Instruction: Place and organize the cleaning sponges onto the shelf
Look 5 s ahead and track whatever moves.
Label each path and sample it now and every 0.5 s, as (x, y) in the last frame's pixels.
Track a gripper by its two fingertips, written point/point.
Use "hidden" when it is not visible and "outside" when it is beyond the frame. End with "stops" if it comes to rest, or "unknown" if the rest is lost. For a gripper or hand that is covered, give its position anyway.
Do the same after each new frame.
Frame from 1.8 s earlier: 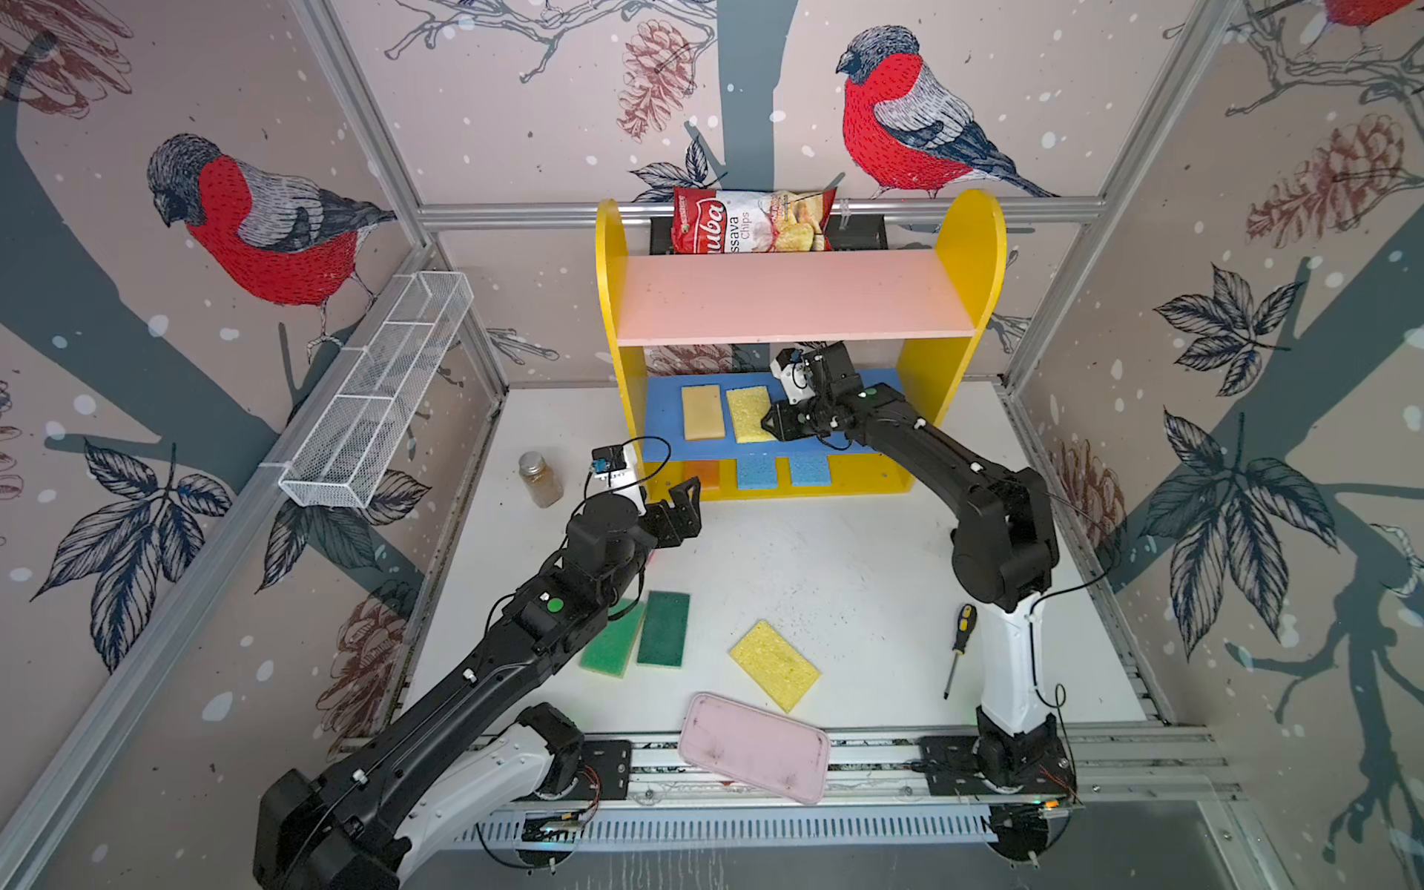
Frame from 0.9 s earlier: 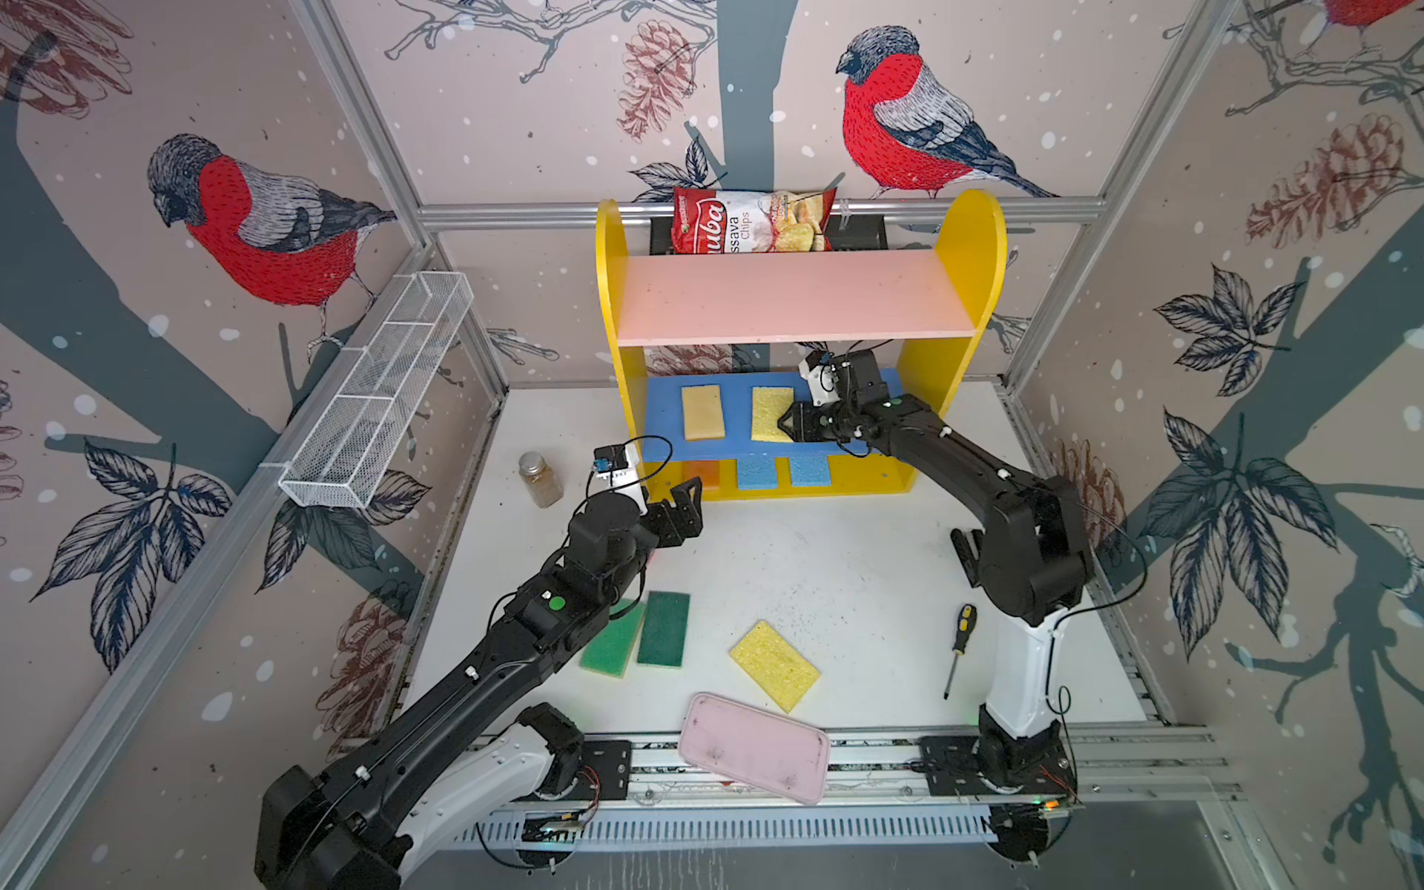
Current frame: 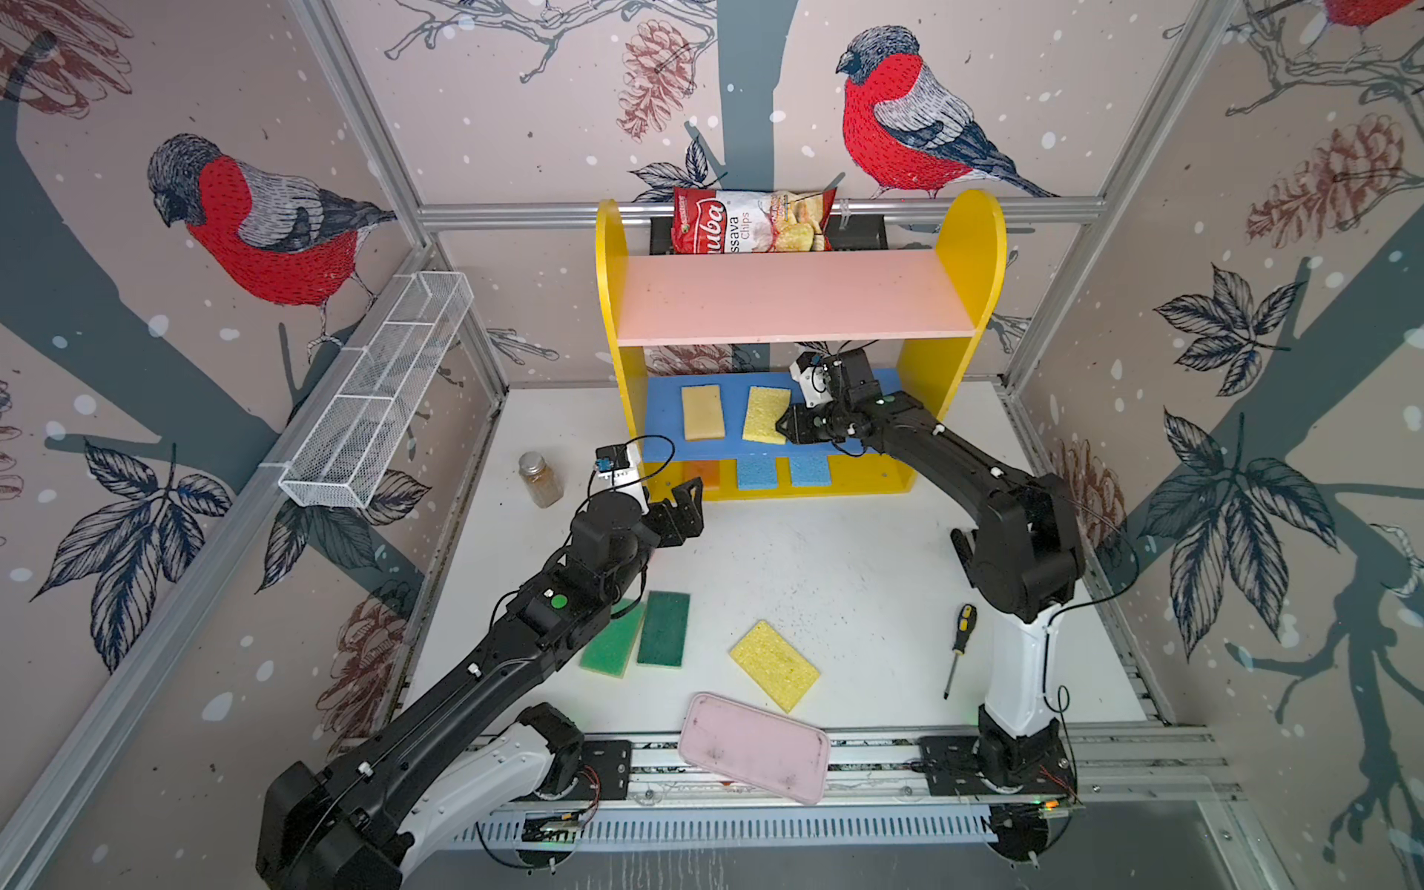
robot's left gripper: (648, 489)/(699, 481) (649, 489)/(699, 480) (650, 488)/(700, 480) (647, 488)/(697, 479) (643, 486)/(695, 478) (644, 484)/(696, 477) (643, 483)/(696, 475) (639, 482)/(691, 474) (633, 485)/(686, 477) (621, 485)/(677, 476) (616, 486)/(672, 477)
robot's right gripper: (776, 427)/(787, 426) (780, 425)/(800, 423) (783, 425)/(808, 424) (781, 418)/(808, 417) (770, 403)/(792, 404) (764, 404)/(774, 404) (760, 407)/(779, 406) (759, 416)/(782, 415) (740, 427)/(764, 424) (743, 425)/(761, 424) (763, 419)/(767, 419)

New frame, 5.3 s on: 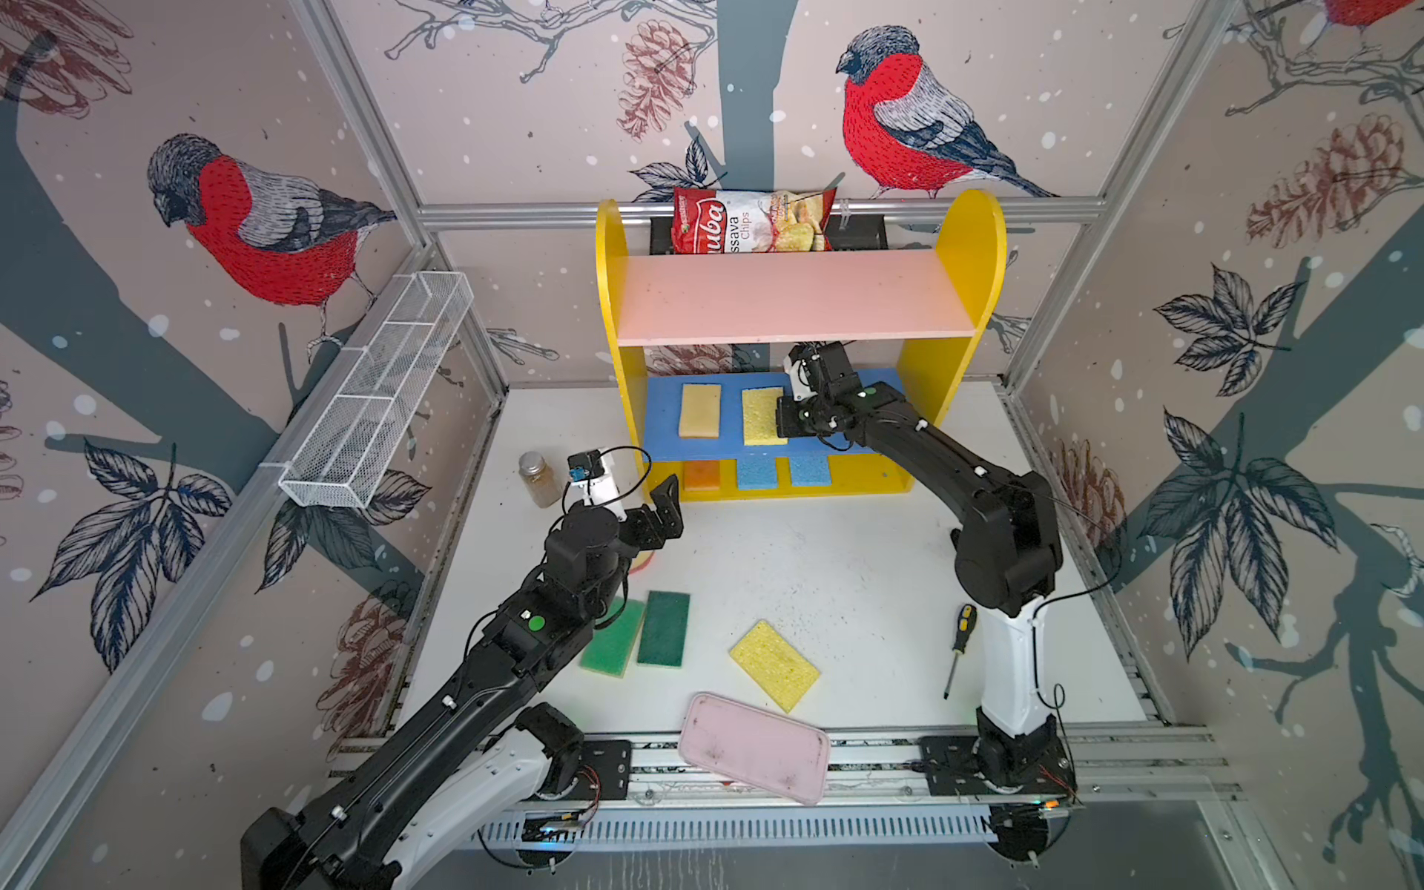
robot's right gripper: (776, 419)/(779, 419) (780, 414)/(783, 413) (779, 411)/(783, 411) (779, 413)/(794, 412) (785, 407)/(811, 407) (818, 445)/(849, 447) (843, 460)/(844, 460) (783, 451)/(783, 451) (770, 447)/(771, 447) (764, 441)/(765, 441) (763, 437)/(763, 437)

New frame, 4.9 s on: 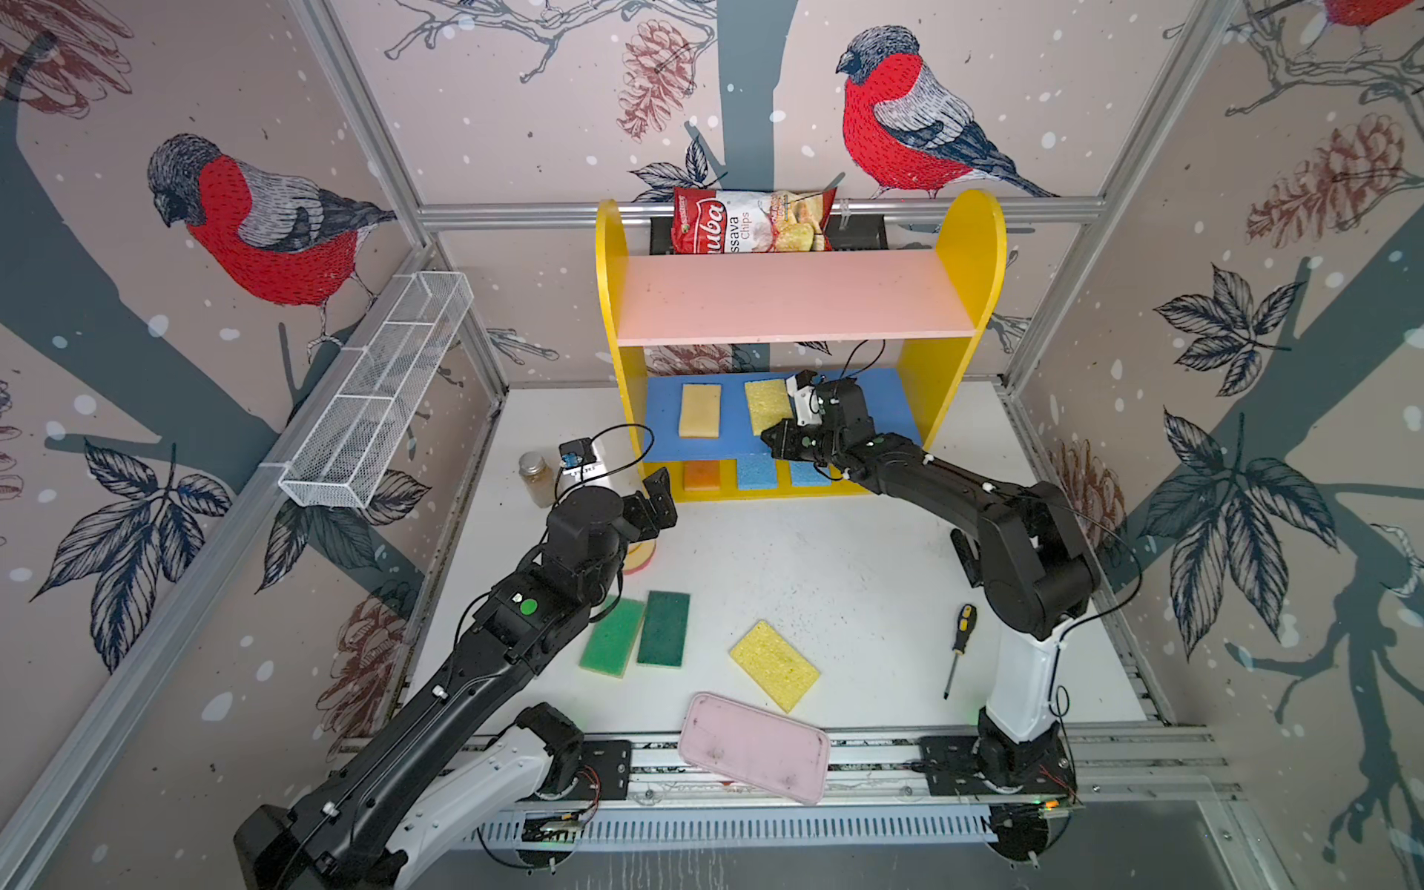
yellow sponge: (774, 665) (774, 665) (774, 665) (774, 665) (773, 665) (777, 652) (819, 612) (860, 573) (863, 552) (840, 528) (830, 503)
robot's left gripper: (607, 485)/(664, 471) (607, 487)/(663, 471) (604, 489)/(659, 471) (621, 505)/(666, 481) (637, 511)/(677, 486) (666, 502)/(705, 478) (728, 484)/(770, 465) (780, 497)/(822, 481) (809, 512)/(850, 501) (849, 504)/(851, 504) (832, 477)/(833, 476)
robot's right gripper: (763, 436)/(763, 436) (787, 454)/(788, 454) (805, 540)/(829, 539) (791, 627)/(819, 617) (780, 645)/(803, 634) (770, 649)/(772, 648) (826, 585)/(827, 584) (876, 568)/(876, 568) (878, 546)/(879, 547) (864, 522)/(865, 522) (850, 493)/(876, 501)

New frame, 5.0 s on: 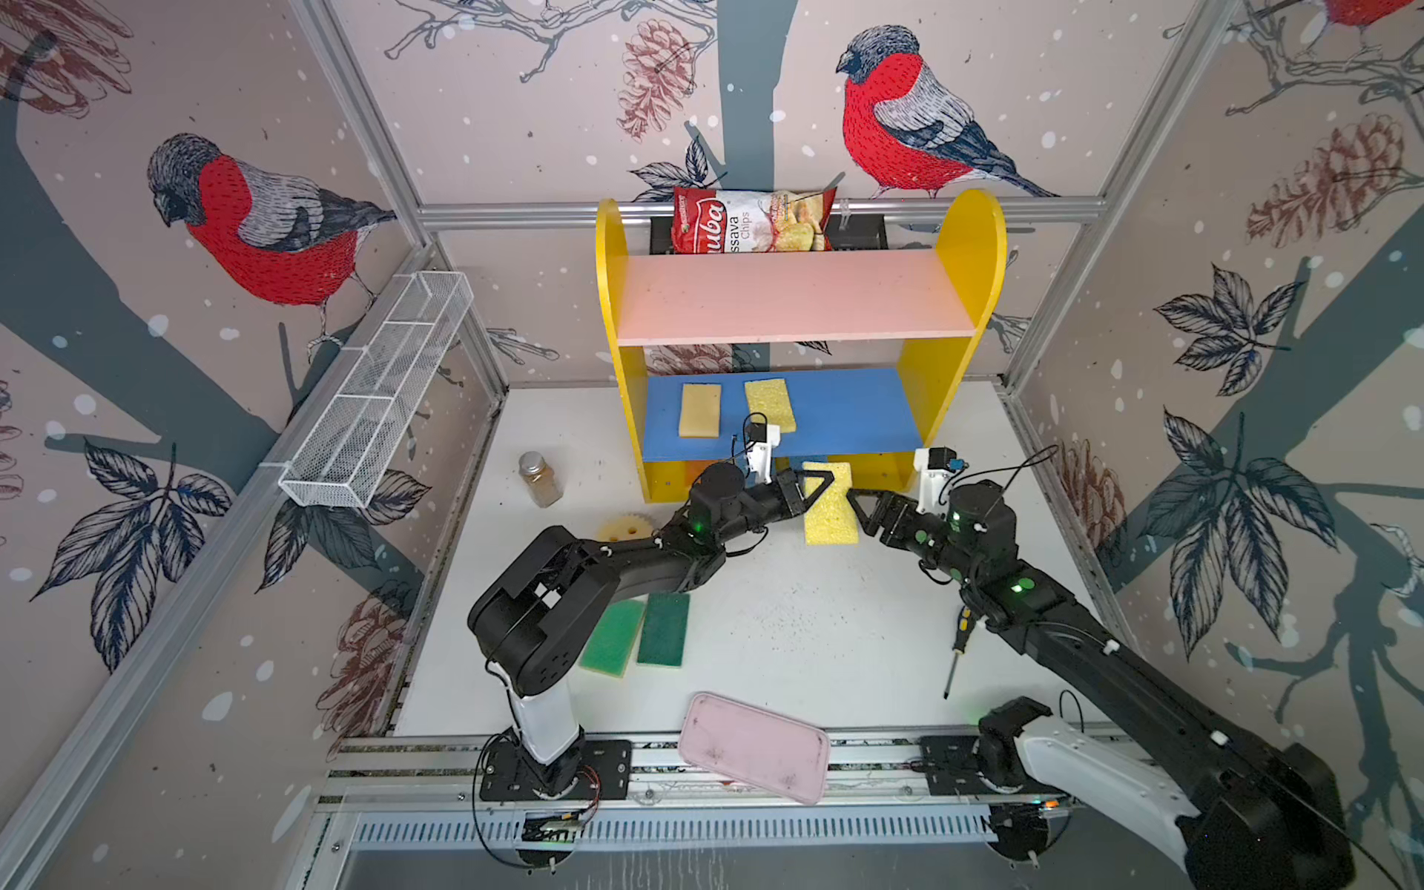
yellow sponge: (830, 503) (832, 496) (834, 450) (834, 428) (834, 423) (834, 417) stops
robot's left gripper: (832, 477)/(833, 476) (838, 469)/(839, 469) (794, 443)/(824, 440) (698, 448)/(750, 447) (685, 454)/(739, 453) (677, 459)/(732, 458) (679, 463)/(733, 462) stops
robot's right gripper: (850, 493)/(876, 501) (837, 507)/(847, 511) (844, 450)/(844, 450) (836, 434)/(837, 434) (836, 438)/(837, 438) (836, 425)/(848, 425) (838, 413)/(869, 413) (835, 426)/(840, 427) (834, 442)/(834, 442) (848, 436)/(849, 436) (860, 428)/(860, 428)

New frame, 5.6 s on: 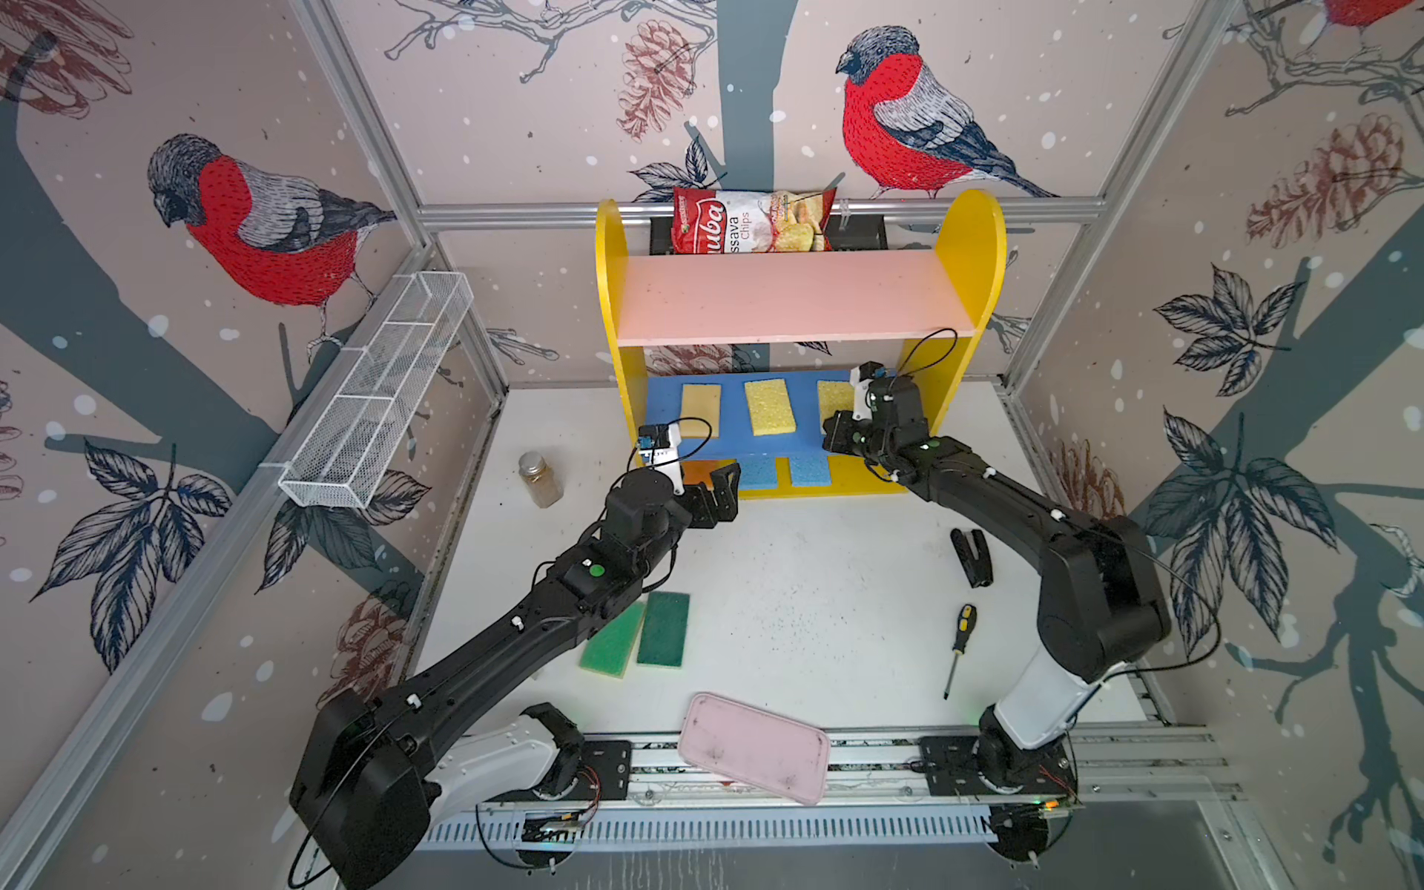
robot's right gripper: (825, 423)/(826, 424) (849, 437)/(849, 437) (856, 435)/(856, 435) (827, 416)/(829, 416) (798, 415)/(806, 416) (790, 417)/(801, 420) (789, 415)/(798, 417) (779, 421)/(785, 422) (782, 425)/(785, 425) (781, 420)/(791, 422) (826, 418)/(841, 421)

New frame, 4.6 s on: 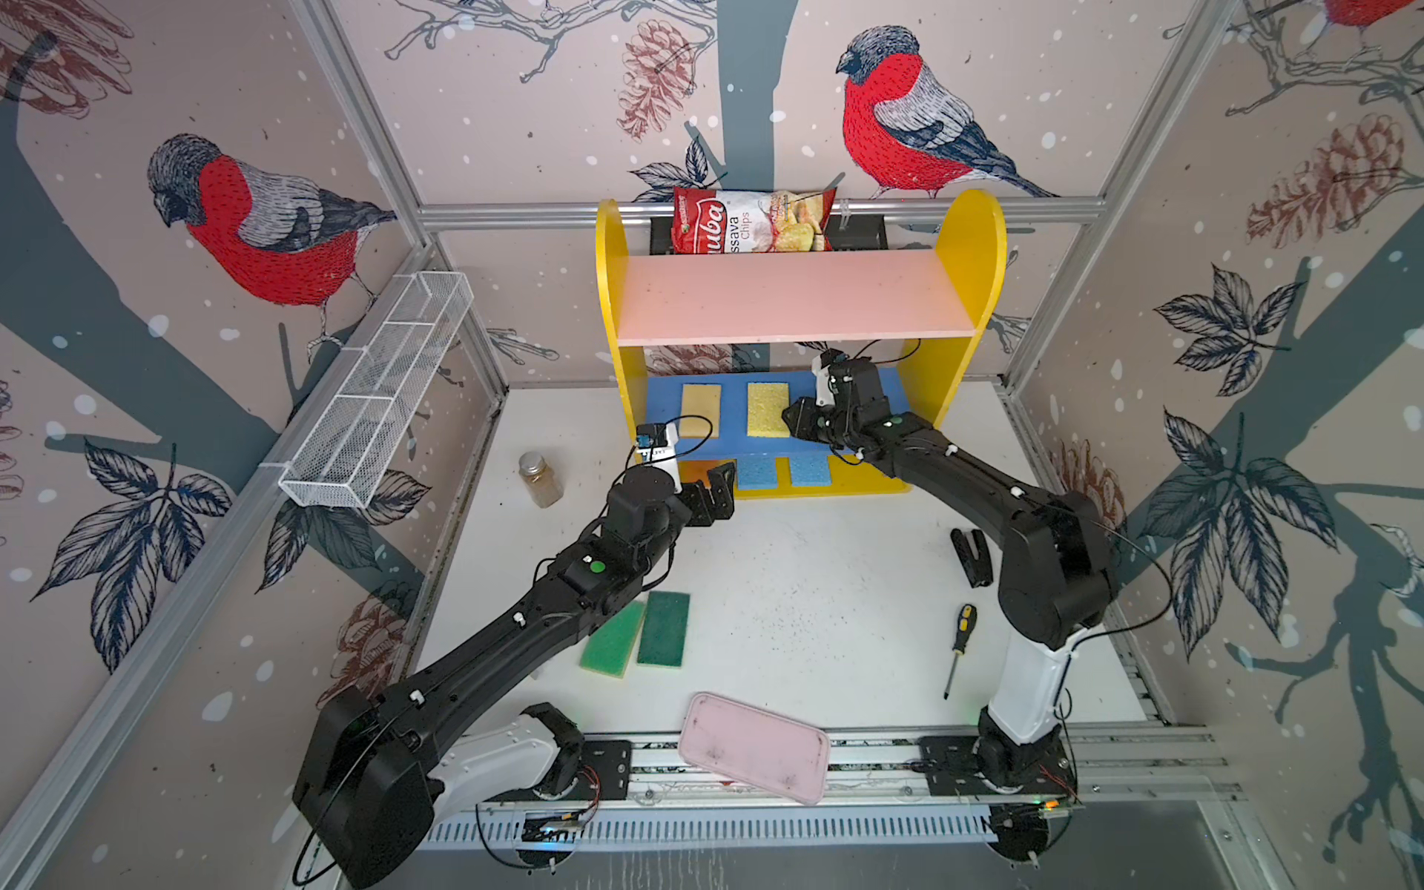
dark green sponge: (663, 627) (663, 627) (663, 627) (663, 627) (663, 627) (663, 627) (663, 627) (663, 627) (704, 609) (745, 590) (766, 583)
robot's left gripper: (677, 469)/(732, 466) (662, 460)/(718, 453) (672, 472)/(725, 459) (702, 473)/(747, 460) (702, 451)/(736, 440) (674, 479)/(710, 464) (653, 560)/(693, 546) (641, 602)/(684, 590) (648, 622)/(690, 611) (726, 581)/(764, 574) (761, 560)/(803, 554)
robot's right gripper: (783, 413)/(795, 415) (846, 435)/(862, 439) (890, 499)/(906, 505) (894, 532)/(909, 539) (890, 539)/(904, 546) (876, 551)/(891, 557) (858, 558)/(877, 565) (849, 559)/(868, 566) (848, 560)/(867, 568) (849, 557)/(868, 564) (856, 553)/(878, 562)

